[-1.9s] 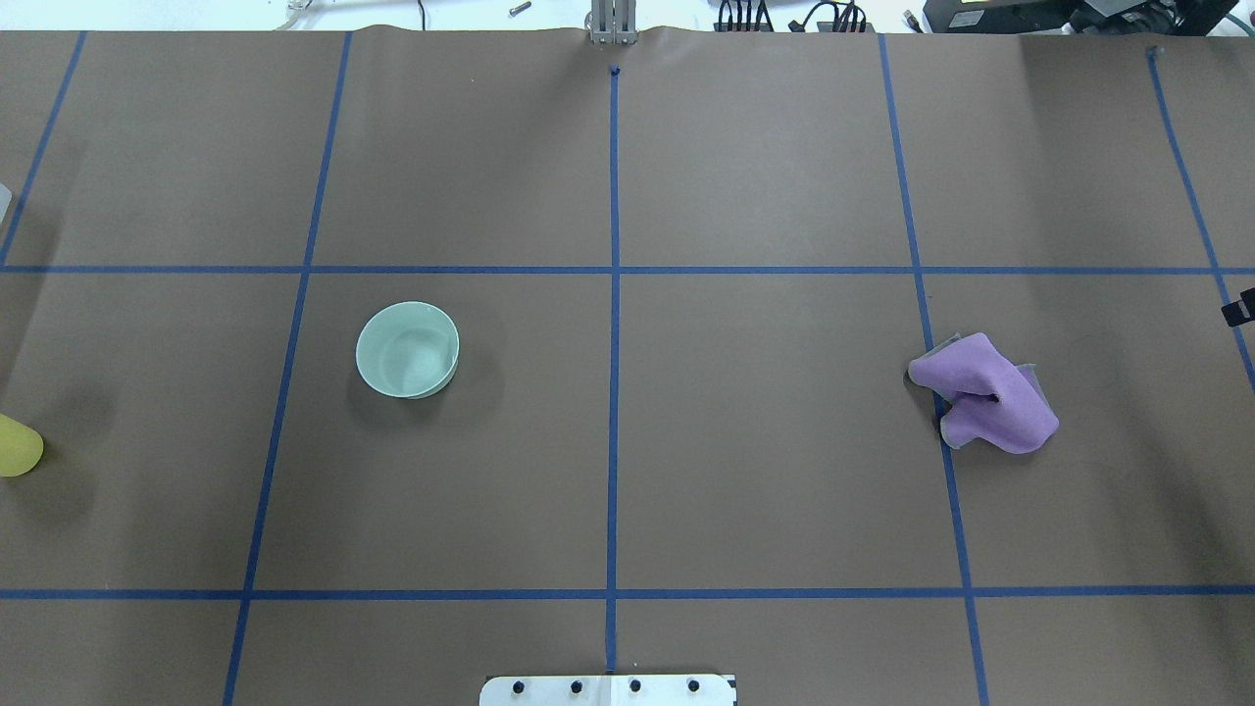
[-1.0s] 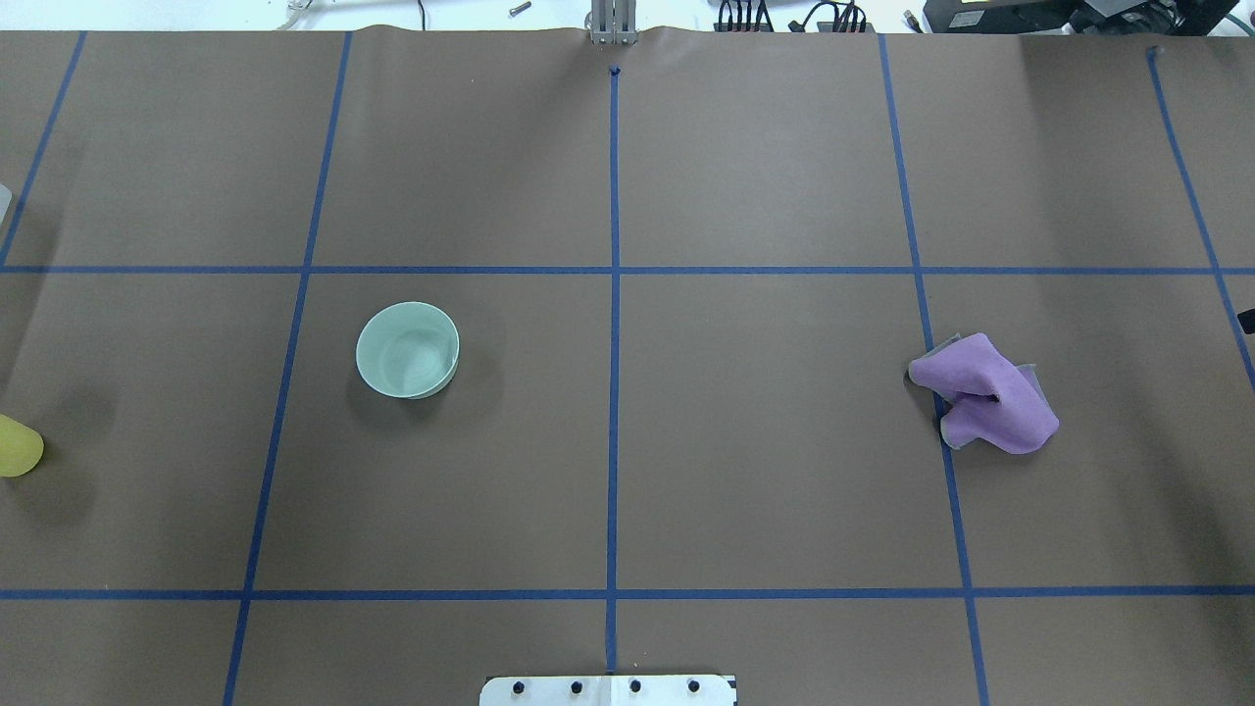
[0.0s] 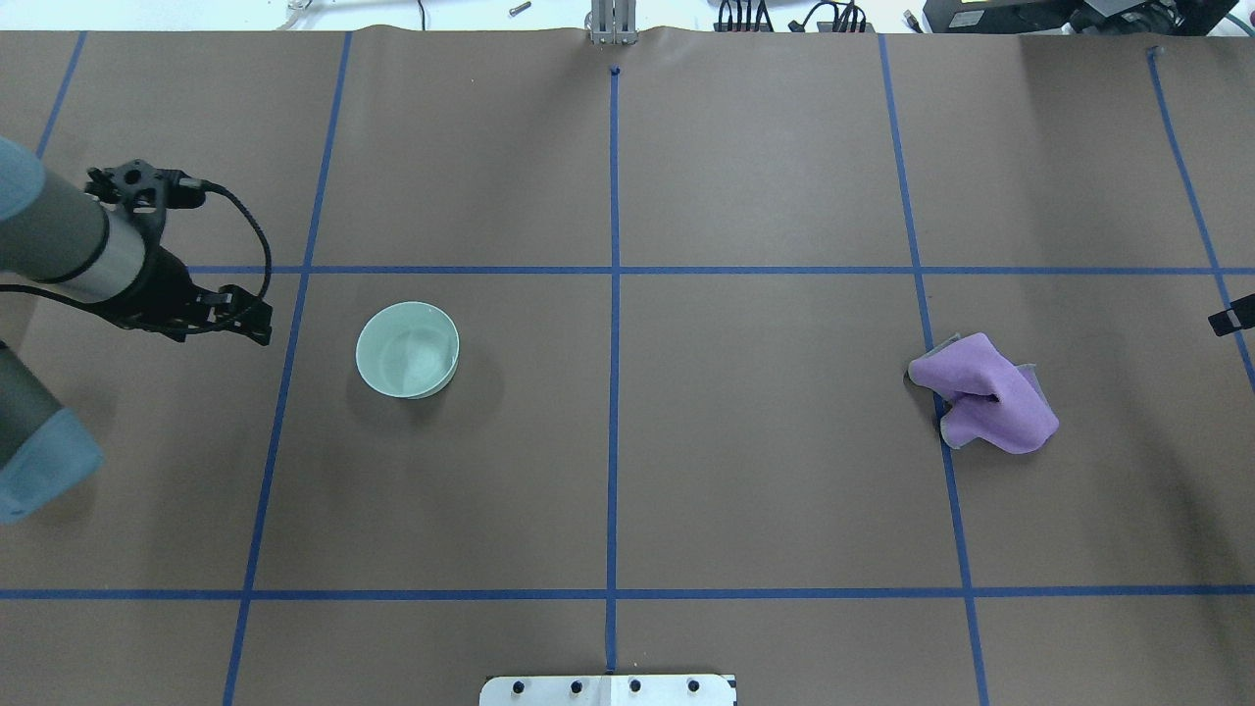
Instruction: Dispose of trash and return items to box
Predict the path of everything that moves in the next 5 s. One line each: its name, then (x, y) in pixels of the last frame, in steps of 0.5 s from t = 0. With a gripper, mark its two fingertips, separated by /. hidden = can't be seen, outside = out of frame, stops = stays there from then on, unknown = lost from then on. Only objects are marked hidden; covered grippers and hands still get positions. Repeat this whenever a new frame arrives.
pale green bowl: (408, 351) (408, 351) (408, 351) (412, 356) (419, 359) (371, 324) (170, 232) (0, 200) hidden hidden hidden
purple cloth: (986, 394) (986, 394) (986, 394) (986, 394) (986, 394) (986, 394) (986, 394) (986, 394) (981, 392) (1039, 340) (1098, 288)
robot's left gripper: (187, 333)/(264, 336) (292, 358)/(363, 358) (319, 359)/(383, 358) (348, 365)/(387, 363) (378, 367)/(380, 367) (353, 310)/(355, 310) (138, 238)/(140, 237) outside outside outside outside
robot's right gripper: (1222, 328)/outside (1213, 328)/outside (1211, 330)/outside (1210, 331)/outside (1202, 332)/outside (1125, 325)/(1191, 313) (978, 339)/(1046, 338) (940, 377)/(1003, 374) (973, 373)/(981, 373) (1010, 340)/(1011, 341) (1154, 243)/(1155, 243)

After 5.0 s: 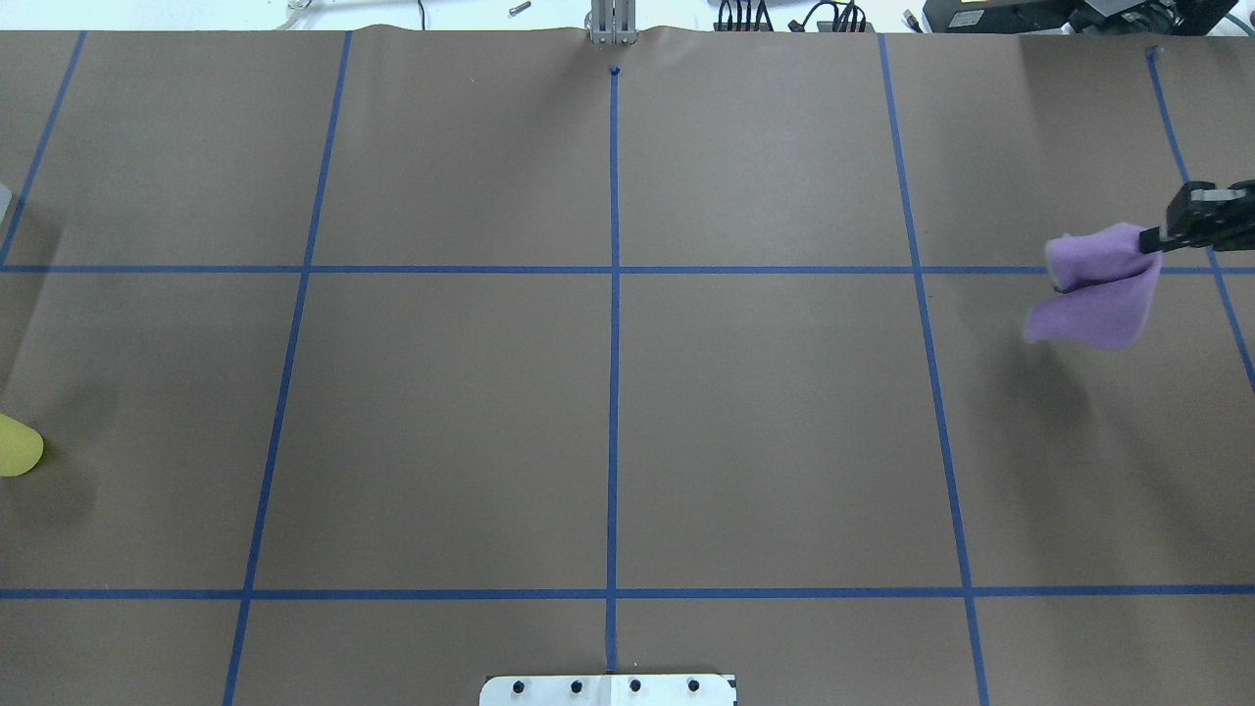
robot's left gripper: outside outside outside outside outside outside/(43, 375) outside/(34, 404) outside/(25, 418) (21, 428)/(23, 427) outside outside
robot's right gripper: (1149, 245)/(1150, 245) outside outside outside outside outside outside outside outside outside outside

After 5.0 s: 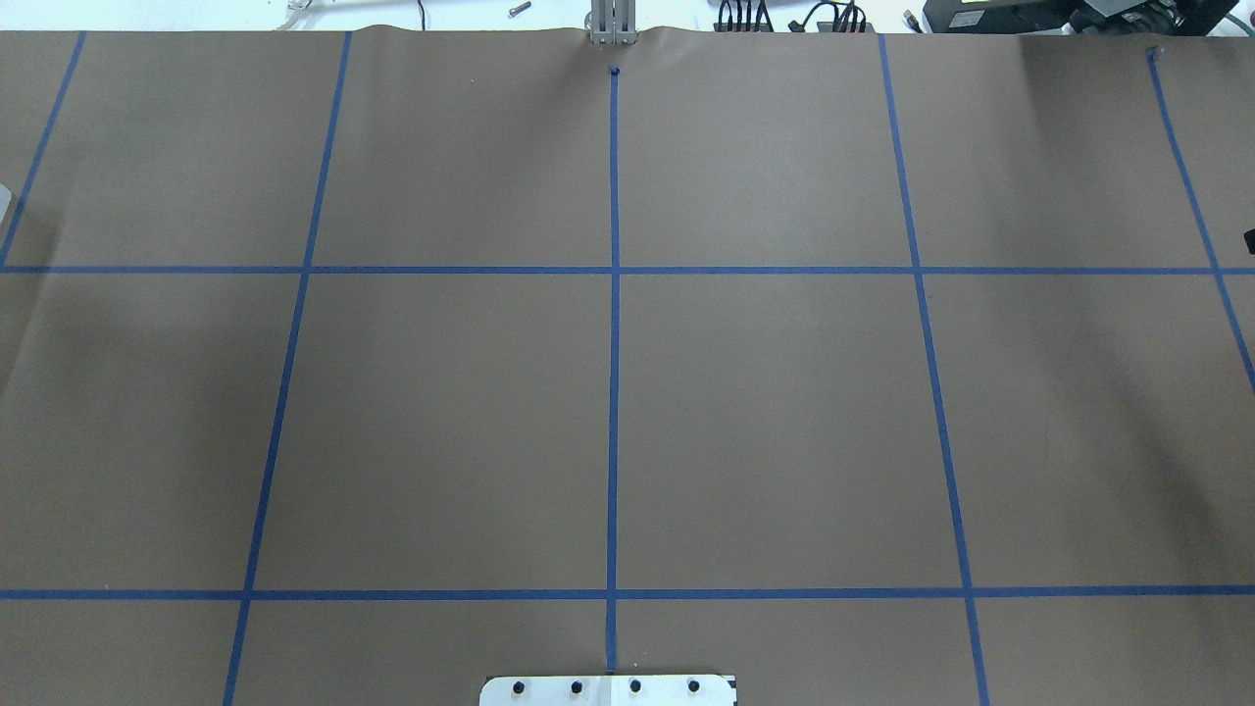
robot's left gripper: outside outside outside outside outside outside outside outside/(7, 200) outside/(32, 232) outside/(38, 221) outside/(33, 230)
robot's right gripper: outside (1213, 261)/outside (1189, 267)/outside (1188, 266)/outside (1188, 267)/outside (1188, 267)/outside (1187, 266)/outside (1216, 284)/outside (1220, 280)/outside (1250, 288)/outside outside

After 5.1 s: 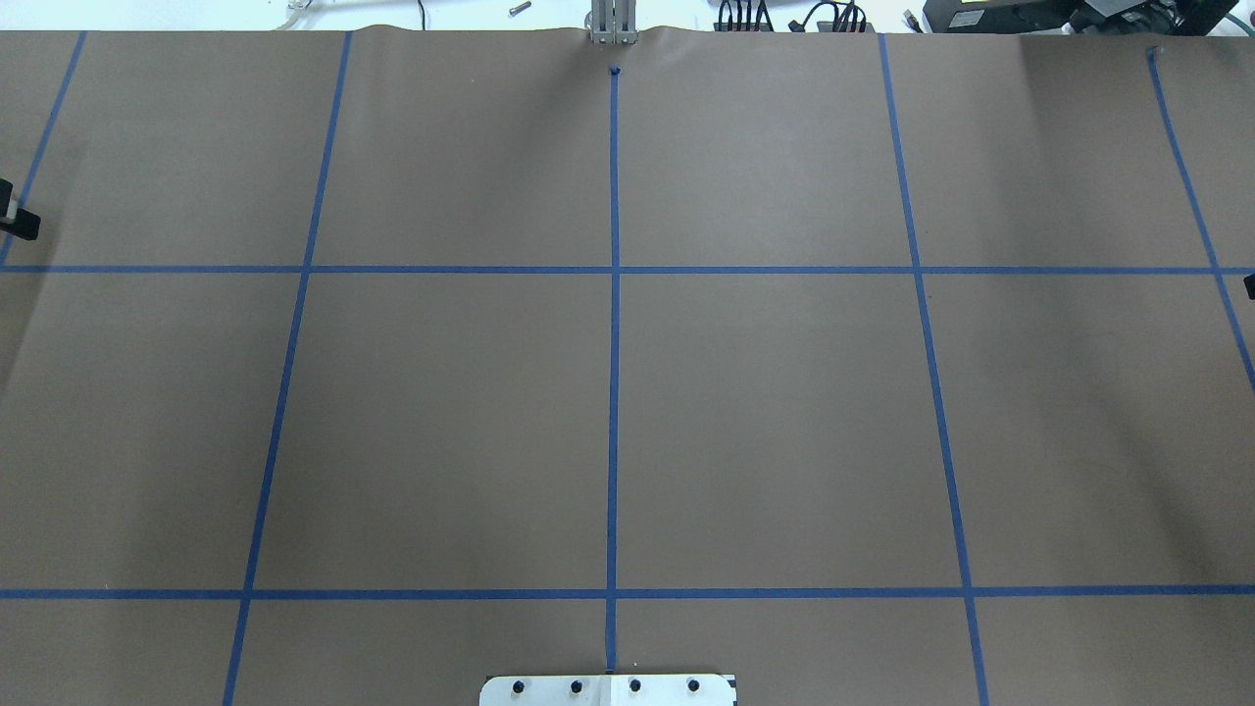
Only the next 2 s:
robot's left gripper: outside/(32, 231) outside/(10, 242) outside outside outside
robot's right gripper: outside (1247, 264)/outside (1240, 260)/outside (1227, 270)/outside (1253, 277)/outside

